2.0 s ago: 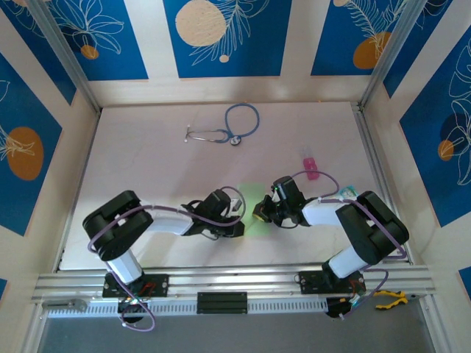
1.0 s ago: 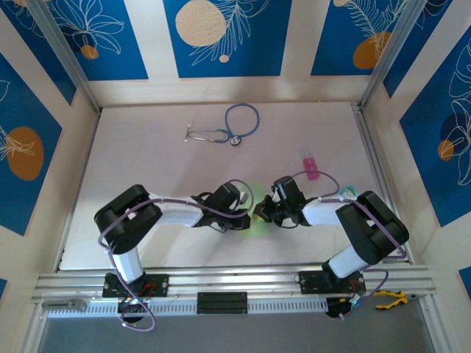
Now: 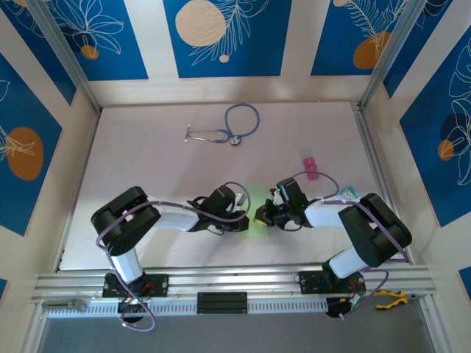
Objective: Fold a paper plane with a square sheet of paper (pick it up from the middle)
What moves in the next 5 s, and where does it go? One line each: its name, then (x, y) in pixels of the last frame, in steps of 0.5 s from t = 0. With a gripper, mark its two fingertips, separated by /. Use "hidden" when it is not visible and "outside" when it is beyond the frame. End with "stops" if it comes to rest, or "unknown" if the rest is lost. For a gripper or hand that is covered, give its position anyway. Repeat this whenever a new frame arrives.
robot's left gripper: (248, 227)/(248, 227) (248, 227)/(248, 227) (248, 227)/(248, 227) (248, 227)/(248, 227) (247, 227)/(248, 227) (247, 227)/(247, 227) (255, 222)/(255, 222) (251, 226)/(251, 225) (241, 233)/(241, 233) (235, 235)/(236, 235) (245, 228)/(245, 228)
robot's right gripper: (256, 217)/(256, 217) (269, 208)/(269, 208) (260, 213)/(260, 213) (271, 200)/(271, 200) (255, 209)/(255, 209) (258, 215)/(258, 215) stops

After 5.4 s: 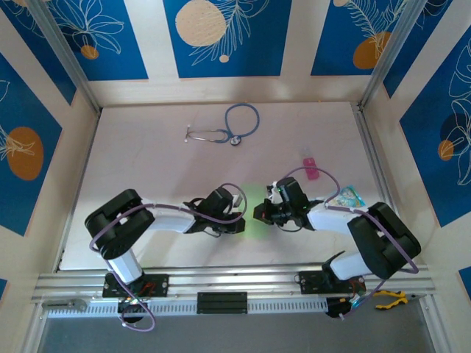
robot's left gripper: (244, 228)/(244, 228) (244, 228)/(244, 228) (244, 228)/(244, 228) (245, 229)/(245, 229) (243, 213)/(245, 213) (240, 216)/(242, 216) stops
robot's right gripper: (253, 215)/(253, 215) (252, 222)/(252, 222) (267, 208)/(267, 208) (266, 207)/(268, 209) (267, 219)/(271, 222) (265, 228)/(270, 232) (263, 230)/(269, 234) (257, 226)/(265, 231) (254, 212)/(262, 217) (252, 207)/(259, 211) (253, 207)/(257, 210)

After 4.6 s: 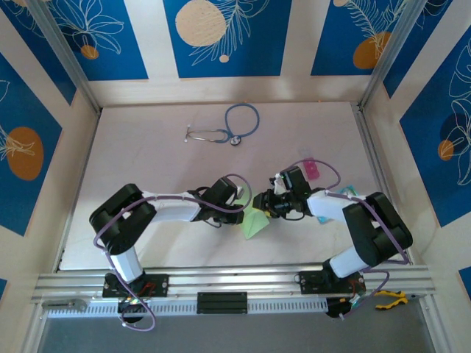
light green paper sheet: (252, 211) (252, 211) (253, 211) (255, 203) (264, 183) (256, 188) (248, 199) (246, 202) stops
robot's left gripper: (240, 218)/(241, 219) (241, 219)/(241, 219) (241, 219)/(241, 219) (237, 208)/(242, 208) (197, 181)/(216, 181) (163, 169)/(188, 163) (152, 186)/(177, 178) (175, 189)/(193, 183) (195, 194)/(206, 187) (208, 200)/(219, 193) (217, 201)/(227, 195)
robot's right gripper: (253, 206)/(259, 210) (253, 207)/(257, 209) (254, 205)/(256, 206) (257, 198)/(257, 198) (269, 178)/(269, 178) (257, 179)/(257, 179) (239, 197)/(241, 196) (232, 195)/(242, 195) (263, 202)/(267, 204) (259, 203)/(260, 204) (258, 202)/(259, 202)

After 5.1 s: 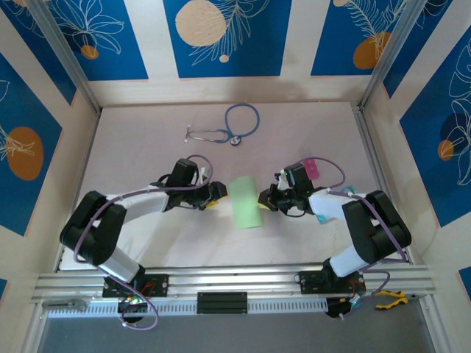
light green paper sheet: (246, 202) (247, 202) (246, 202) (246, 201) (246, 201) (245, 201) (239, 201) (231, 201) stops
robot's left gripper: (218, 202)/(228, 195) (222, 202)/(232, 195) (225, 205)/(234, 198) (230, 204)/(238, 200) (232, 204)/(237, 201) (233, 202)/(236, 200) (233, 199)/(233, 198) (220, 198)/(221, 198) stops
robot's right gripper: (258, 201)/(259, 202) (256, 200)/(256, 200) (255, 202)/(255, 202) (255, 201)/(255, 202) (255, 201)/(255, 202) (255, 201)/(255, 202) (250, 201)/(256, 205) (240, 203)/(250, 200) (220, 228)/(227, 215) (223, 224)/(229, 214) (224, 221)/(228, 216)

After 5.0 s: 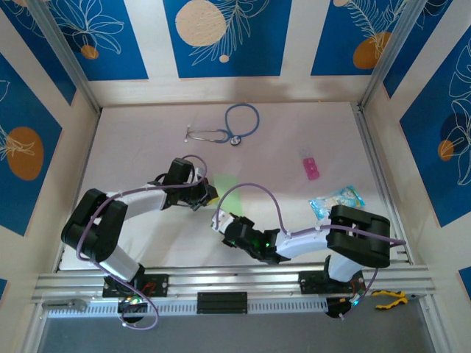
robot's left gripper: (218, 197)/(218, 197) (218, 197)/(218, 197) (218, 197)/(218, 197) (218, 197)/(218, 197) (204, 195)/(213, 189) (218, 185)/(222, 183) (220, 195)/(223, 194) (219, 197)/(221, 196) (223, 188)/(226, 188) (223, 194)/(225, 194) (223, 194)/(225, 194)

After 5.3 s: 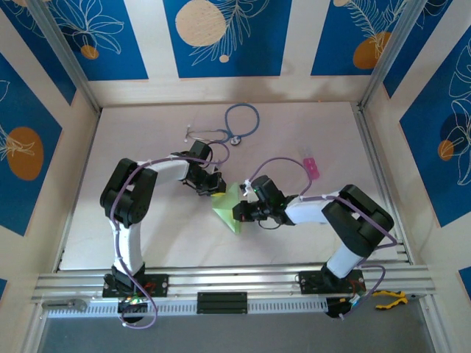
robot's left gripper: (223, 194)/(225, 194) (223, 195)/(225, 194) (223, 195)/(225, 194) (223, 195)/(225, 194) (223, 195)/(225, 194) (223, 195)/(225, 194) (223, 195)/(225, 194) (223, 195)/(225, 194) (222, 194)/(226, 193) (220, 188)/(223, 187) (225, 205)/(226, 205)

